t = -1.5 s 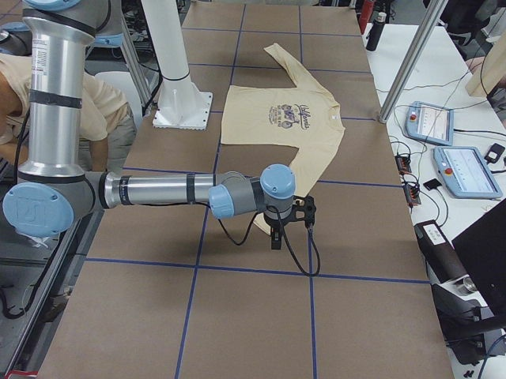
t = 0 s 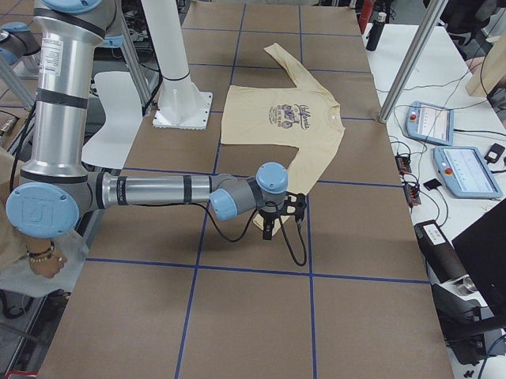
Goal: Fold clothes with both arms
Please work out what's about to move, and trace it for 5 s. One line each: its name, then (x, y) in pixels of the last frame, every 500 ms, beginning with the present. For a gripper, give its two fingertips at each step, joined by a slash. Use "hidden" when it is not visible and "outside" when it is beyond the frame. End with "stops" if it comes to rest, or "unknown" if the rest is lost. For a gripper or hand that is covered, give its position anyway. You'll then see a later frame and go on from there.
robot's right gripper: (271, 212)/(268, 235) (271, 212)/(265, 234) (281, 215)/(273, 235) (280, 216)/(272, 235) (279, 219)/(271, 236) (278, 221)/(270, 238) (277, 222)/(270, 237) (276, 224)/(270, 237) (274, 229)/(273, 232) (284, 199)/(284, 199) (305, 123)/(304, 123)

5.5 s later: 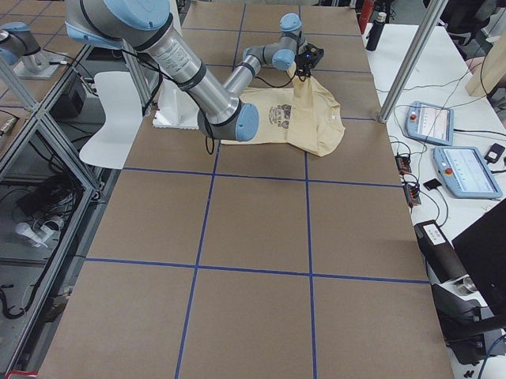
robot's left gripper: outside outside outside outside (285, 12)/(280, 17) (279, 32)/(274, 36) (279, 40)/(274, 43) (279, 42)/(275, 45) (277, 44)/(274, 46) stops
robot's right gripper: (309, 77)/(309, 77) (312, 71)/(312, 71) (322, 66)/(320, 68) (328, 56)/(319, 70) (322, 68)/(312, 83) (319, 78)/(309, 93) (316, 82)/(306, 97) (314, 83)/(305, 98) (313, 82)/(304, 98) (313, 82)/(304, 97) (311, 87)/(302, 103)

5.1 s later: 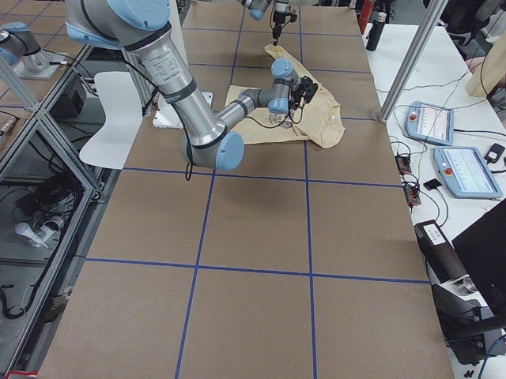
robot's left gripper: (275, 46)/(275, 46) (288, 49)/(288, 49) (303, 71)/(303, 71) (327, 91)/(327, 91) (334, 108)/(334, 108) (332, 113)/(334, 113) (320, 107)/(329, 104) (295, 83)/(301, 80) (295, 74)/(298, 72) (293, 70)/(296, 67) (292, 69)/(296, 67)
robot's right gripper: (311, 92)/(301, 107) (308, 129)/(301, 146) (302, 171)/(296, 190) (299, 185)/(293, 205) (299, 186)/(293, 205) (298, 184)/(292, 203) (295, 161)/(287, 178) (272, 133)/(260, 148) (243, 132)/(229, 145) (233, 133)/(219, 144) (228, 135)/(215, 146)

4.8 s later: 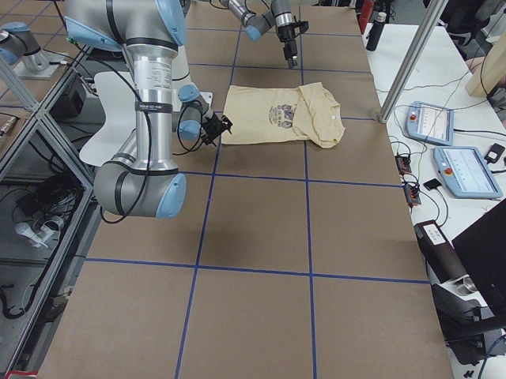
robot's left gripper: (292, 69)/(296, 67) (292, 69)/(295, 67) (292, 69)/(295, 67) (292, 69)/(296, 67) (292, 69)/(295, 67) (278, 73)/(282, 73) (253, 83)/(255, 87) (241, 84)/(242, 89) (235, 82)/(236, 88) (230, 82)/(232, 88) (230, 84)/(231, 89)
robot's right gripper: (229, 134)/(215, 145) (228, 136)/(215, 146) (228, 138)/(219, 145) (227, 140)/(221, 145) (226, 141)/(225, 141) (222, 140)/(222, 140) (216, 139)/(216, 139) stops

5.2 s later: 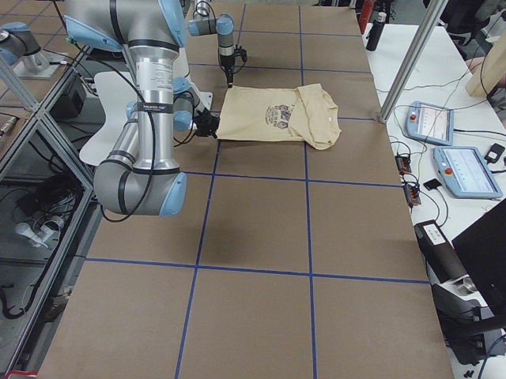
pale yellow long-sleeve shirt: (281, 115) (281, 115) (281, 115) (279, 115) (273, 112) (271, 111) (276, 112) (286, 112) (295, 112) stops
robot's left gripper: (230, 84)/(231, 89) (229, 86)/(230, 89) (229, 87)/(230, 90) (230, 87)/(230, 87) (221, 75)/(221, 75) (222, 65)/(223, 65) (253, 66)/(253, 66) (286, 70)/(286, 70) (301, 74)/(301, 74) (306, 76)/(306, 76) (309, 79)/(309, 80)
robot's right gripper: (216, 138)/(216, 138) (216, 138)/(216, 138) (216, 138)/(216, 138) (216, 138)/(216, 138) (212, 133)/(211, 133) (221, 126)/(220, 126) (260, 118)/(259, 118) (298, 123)/(298, 124) (318, 124)/(318, 124) (326, 133)/(326, 133) (330, 136)/(330, 136)

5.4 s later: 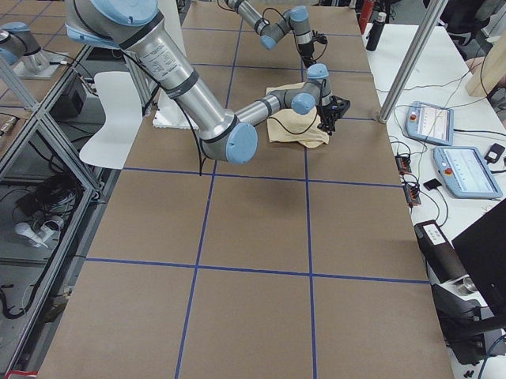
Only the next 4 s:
pale yellow long-sleeve shirt: (298, 115) (298, 115) (297, 115) (297, 115) (297, 115) (297, 115) (289, 118) (273, 123) (256, 129)
robot's left gripper: (313, 77)/(313, 78) (316, 71)/(319, 73) (312, 65)/(315, 66) (310, 63)/(313, 64) (310, 63)/(313, 64) (310, 63)/(313, 64) (310, 63)/(313, 64) (309, 59)/(311, 59) (302, 59)/(305, 58)
robot's right gripper: (333, 132)/(331, 135) (340, 115)/(330, 128) (309, 115)/(297, 129) (291, 121)/(277, 134) (283, 130)/(269, 142) (281, 133)/(270, 143) (276, 138)/(275, 140) (262, 138)/(261, 138) (218, 132)/(218, 132)

